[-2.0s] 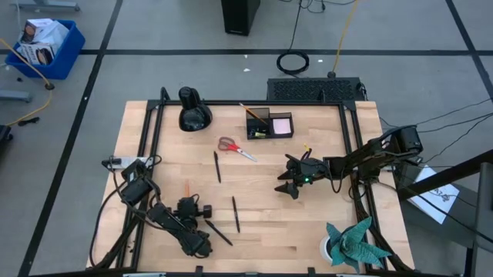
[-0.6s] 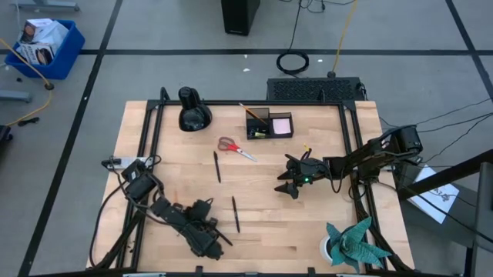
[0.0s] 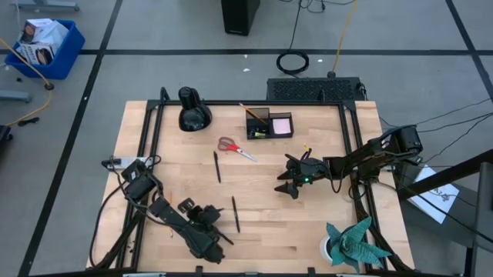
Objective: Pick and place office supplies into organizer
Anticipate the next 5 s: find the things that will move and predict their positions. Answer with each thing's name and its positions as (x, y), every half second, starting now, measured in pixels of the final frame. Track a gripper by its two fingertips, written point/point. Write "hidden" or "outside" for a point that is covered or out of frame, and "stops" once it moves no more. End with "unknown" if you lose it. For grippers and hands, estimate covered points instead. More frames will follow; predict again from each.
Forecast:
robot's left gripper: (198, 204)/(200, 207) (197, 204)/(199, 207) (198, 198)/(201, 200) (194, 202)/(198, 201) (196, 220)/(200, 220) (201, 208)/(205, 208) (185, 201)/(189, 201) (171, 214)/(174, 211) (169, 221)/(172, 218) (168, 221)/(179, 215) (168, 225)/(180, 219)

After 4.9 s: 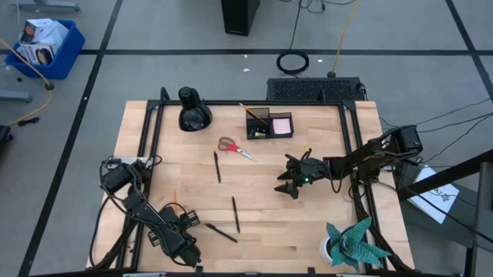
orange pencil: (176, 214) (176, 214) (176, 214) (176, 214) (176, 214) (176, 214) (184, 211) (186, 209) (191, 209) (197, 208) (206, 206)
robot's left gripper: (167, 224)/(179, 218) (168, 225)/(180, 219) (172, 218)/(185, 215) (174, 218)/(187, 215) (174, 219)/(186, 217) (177, 219)/(184, 218) (183, 218)/(183, 218) (187, 216)/(188, 216) (193, 214)/(193, 214) (198, 209)/(198, 209) (204, 203)/(205, 203)

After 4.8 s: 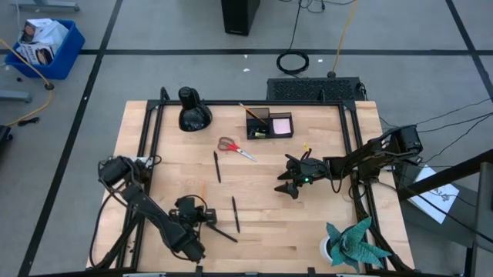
orange pencil: (201, 205) (215, 206) (231, 203) (248, 197) (257, 192) (261, 188) (263, 186) (265, 186) (266, 185) stops
robot's left gripper: (201, 206)/(202, 206) (214, 203)/(214, 203) (233, 206)/(233, 206) (251, 199)/(252, 199) (257, 195)/(257, 195) (261, 191)/(262, 191) (262, 189)/(263, 189) (265, 188)/(266, 188) (267, 187)/(268, 187) stops
robot's right gripper: (274, 189)/(277, 179) (274, 189)/(277, 179) (270, 182)/(274, 176) (270, 181)/(274, 176) (281, 209)/(281, 200) (283, 216)/(281, 204) (283, 225)/(277, 209) (274, 213)/(272, 198) (273, 211)/(271, 198) (267, 212)/(265, 199) (265, 208)/(264, 198)

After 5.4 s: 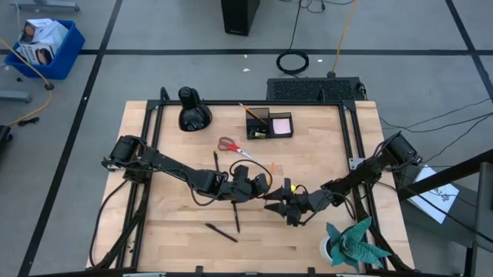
orange pencil: (269, 184) (269, 185) (271, 182) (273, 179) (275, 170) (274, 135) (262, 115) (263, 107) (259, 110) (255, 113) (253, 115)
robot's left gripper: (269, 187)/(270, 187) (269, 191)/(270, 190) (270, 181)/(271, 181) (253, 160)/(254, 160) (227, 148)/(228, 149) (216, 147)/(217, 148) (201, 133)/(202, 134) stops
robot's right gripper: (264, 207)/(263, 198) (263, 197)/(263, 196) (264, 200)/(264, 199) (270, 192)/(271, 191) (274, 169)/(274, 168) (271, 125)/(272, 125) (257, 100)/(258, 100) (259, 89)/(260, 89) (253, 93)/(254, 92) (249, 96)/(250, 93) (242, 147)/(243, 142)

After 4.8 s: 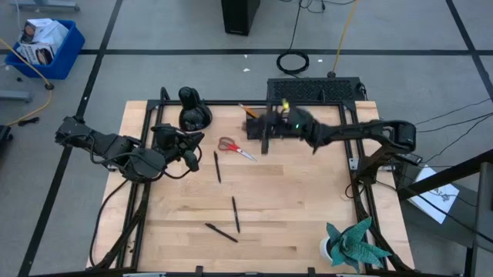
robot's left gripper: (204, 133)/(205, 134) (203, 131)/(204, 132) (209, 139)/(210, 140) (207, 146)/(208, 147) (201, 140)/(202, 142) stops
robot's right gripper: (242, 125)/(243, 121) (247, 175)/(250, 165) (250, 185)/(256, 178) (229, 196)/(236, 190) (232, 210)/(239, 205) (222, 215)/(227, 210) (216, 223)/(221, 219) (228, 215)/(233, 211) (235, 216)/(238, 214) (238, 216)/(239, 216) (236, 211)/(237, 210)

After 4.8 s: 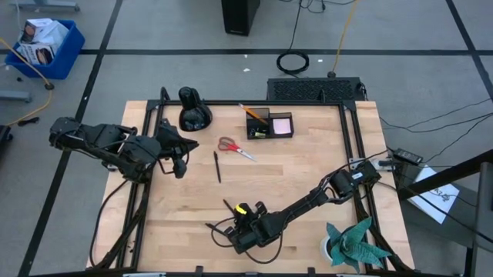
black pen: (235, 214) (233, 212) (229, 215) (224, 220) (220, 224) (219, 224) (220, 221) (222, 217) (223, 212) stops
robot's right gripper: (237, 213)/(237, 213) (236, 210)/(236, 210) (234, 209)/(234, 209) (218, 223)/(223, 218) (220, 226)/(225, 218) (221, 232)/(224, 224) (236, 223)/(238, 219) (234, 216)/(234, 215) (232, 209)/(232, 209) (226, 205)/(228, 202) (218, 201)/(223, 195)

